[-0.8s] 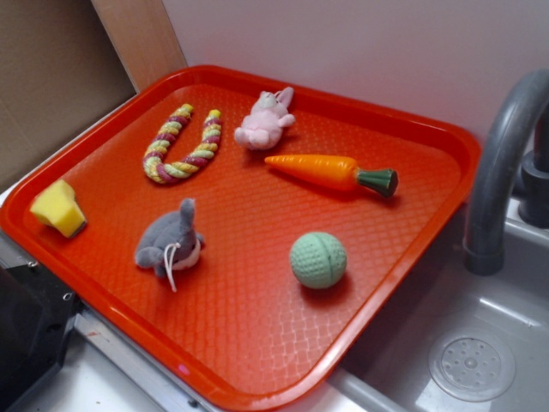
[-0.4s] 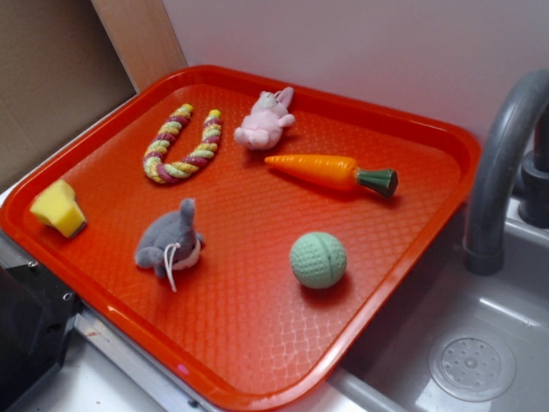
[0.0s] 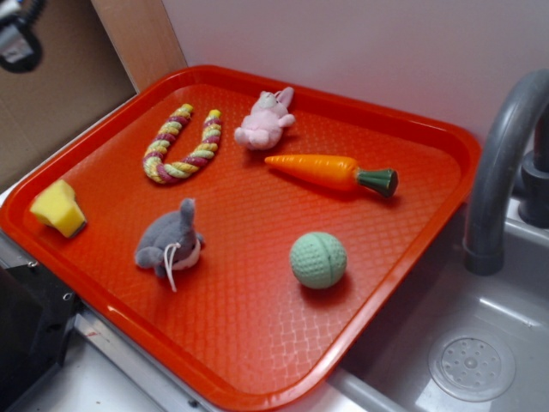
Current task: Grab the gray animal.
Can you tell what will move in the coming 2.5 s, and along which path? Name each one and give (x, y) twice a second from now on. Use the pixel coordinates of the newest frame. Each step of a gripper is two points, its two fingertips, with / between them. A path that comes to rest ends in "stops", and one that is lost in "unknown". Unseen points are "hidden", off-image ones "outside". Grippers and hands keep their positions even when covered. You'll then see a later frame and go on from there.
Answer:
gray plush shark: (170, 242) (170, 242) (170, 244) (171, 252) (154, 196) (133, 123)
robot gripper: outside (105, 148)/(149, 96) (126, 219)/(180, 173) (152, 268)/(199, 239) (156, 218)/(173, 191) (155, 149)/(138, 119)

